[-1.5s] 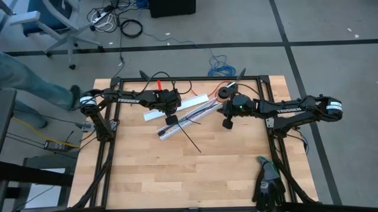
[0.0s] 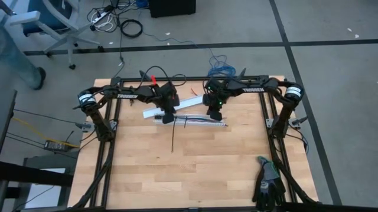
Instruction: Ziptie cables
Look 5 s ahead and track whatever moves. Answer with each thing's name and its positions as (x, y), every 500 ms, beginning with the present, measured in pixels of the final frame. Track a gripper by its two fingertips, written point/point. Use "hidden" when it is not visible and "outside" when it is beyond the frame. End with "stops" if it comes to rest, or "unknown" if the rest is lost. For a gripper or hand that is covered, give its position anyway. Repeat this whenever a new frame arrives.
slotted cable duct with zip-tied wires: (189, 121) (189, 124) (189, 128) (188, 131) stops
robot's left gripper: (176, 113)/(176, 113) (174, 124)/(174, 124) (173, 119)/(173, 119) (177, 107)/(177, 108) (176, 105)/(178, 109) (176, 107)/(177, 111) (177, 109)/(177, 109) (176, 111)/(176, 111) stops
robot's right gripper: (207, 115)/(207, 115) (206, 124)/(206, 124) (210, 116)/(210, 116) (208, 113)/(208, 113) (205, 111)/(205, 111) (205, 111)/(205, 111) (205, 108)/(205, 108) (210, 105)/(210, 105) (217, 107)/(217, 107) (213, 108)/(213, 108) (209, 113)/(209, 111)

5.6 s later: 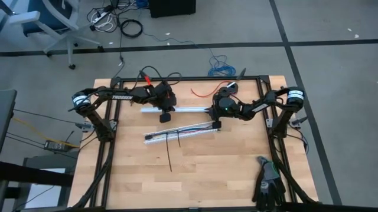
white duct cover: (175, 110) (175, 107) (177, 104) (177, 107) (177, 115) (177, 124) (177, 131) (176, 140) (175, 134) (178, 128) (180, 125)
robot's left gripper: (175, 111)/(175, 111) (175, 105)/(176, 108) (173, 97)/(173, 100) (170, 101)/(171, 105) (162, 108)/(163, 111) (158, 112)/(160, 115) (155, 112)/(157, 115) (153, 115)/(155, 118) (154, 118)/(156, 121) (156, 118)/(158, 121) (158, 116)/(159, 120)
robot's right gripper: (204, 111)/(204, 110) (204, 111)/(204, 110) (207, 109)/(208, 109) (209, 110)/(209, 110) (209, 118)/(209, 117) (208, 124)/(208, 124) (209, 131)/(209, 131) (211, 139)/(211, 139) (211, 134)/(211, 134) stops

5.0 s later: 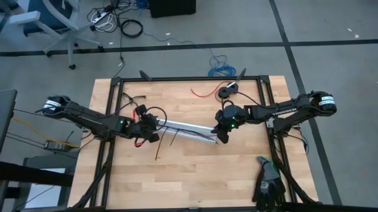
robot's left gripper: (158, 116)/(159, 120) (164, 115)/(165, 119) (164, 111)/(165, 114) (170, 109)/(171, 112) (175, 111)/(176, 114) (187, 112)/(188, 115) (188, 111)/(189, 115) (188, 111)/(189, 115) (188, 111)/(189, 115) (190, 107)/(192, 111) (184, 105)/(186, 108)
robot's right gripper: (211, 132)/(211, 131) (210, 136)/(211, 132) (214, 134)/(215, 130) (222, 135)/(222, 133) (235, 136)/(235, 136) (228, 138)/(228, 138) (221, 140)/(221, 137) (216, 140)/(216, 138) (212, 139)/(212, 137) (210, 134)/(210, 134) (209, 131)/(209, 131)

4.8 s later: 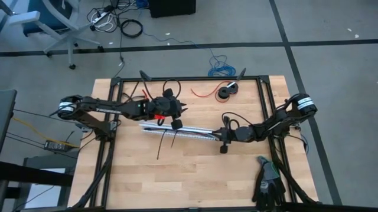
slotted cable duct with zip-tied wires: (180, 132) (181, 127) (184, 123) (187, 120) (190, 118) (190, 114) (190, 111) stops
white duct cover: (178, 128) (179, 120) (186, 114) (193, 112) (199, 110) (200, 109) (202, 108) (203, 110) (210, 111) (215, 111) (215, 111)
robot's left gripper: (187, 105)/(188, 108) (183, 106)/(184, 110) (183, 107)/(184, 111) (181, 109)/(182, 113) (176, 113)/(176, 116) (177, 113)/(177, 117) (180, 116)/(180, 119) (185, 118)/(184, 121) (187, 119)/(187, 123) (187, 118)/(186, 121) (186, 109)/(186, 113)
robot's right gripper: (209, 133)/(209, 133) (211, 126)/(211, 126) (217, 126)/(217, 126) (221, 125)/(221, 125) (224, 127)/(224, 127) (223, 131)/(223, 131) (222, 135)/(222, 135) (219, 141)/(219, 141) (221, 143)/(221, 143) (222, 145)/(223, 145) (235, 141)/(235, 141)

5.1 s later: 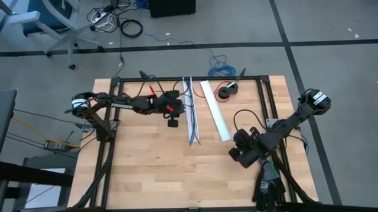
white duct cover: (216, 111) (216, 111) (216, 111) (216, 111) (217, 110) (217, 109) (217, 109) (216, 109) (214, 108) (213, 108) (208, 105)
robot's left gripper: (185, 108)/(185, 111) (180, 109)/(180, 112) (184, 120)/(183, 123) (189, 123)/(189, 126) (189, 117)/(189, 120) (178, 111)/(179, 115) (177, 112)/(178, 116) (177, 113)/(178, 116) (177, 113)/(178, 116) (177, 114)/(178, 117) (173, 110)/(174, 114)
robot's right gripper: (235, 140)/(235, 140) (217, 119)/(217, 119) (200, 103)/(200, 103) (188, 103)/(188, 103) (204, 97)/(204, 97) (230, 123)/(230, 123) (225, 130)/(225, 130) (221, 129)/(224, 126) (222, 128)/(222, 127) (222, 124)/(222, 124) (212, 121)/(212, 121)

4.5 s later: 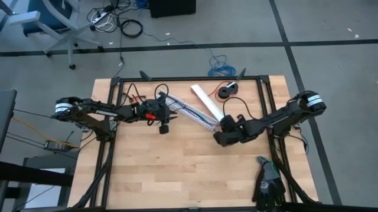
white duct cover: (213, 108) (208, 105) (203, 102) (203, 102) (203, 102) (203, 102) (203, 101) (204, 98) (204, 101) (205, 108) (209, 110)
robot's left gripper: (177, 114)/(178, 117) (173, 110)/(174, 114) (168, 111)/(169, 114) (168, 111)/(169, 114) (170, 99)/(171, 102) (174, 91)/(175, 95) (171, 88)/(172, 92) (170, 86)/(172, 90) (162, 79)/(164, 82) (162, 79)/(163, 83) (168, 90)/(169, 93)
robot's right gripper: (222, 124)/(222, 124) (212, 121)/(212, 121) (209, 120)/(209, 120) (212, 110)/(212, 110) (210, 103)/(211, 103) (205, 106)/(206, 104) (205, 109)/(206, 105) (207, 105)/(207, 105) (206, 102)/(206, 102) (200, 113)/(200, 113) (205, 118)/(205, 118)

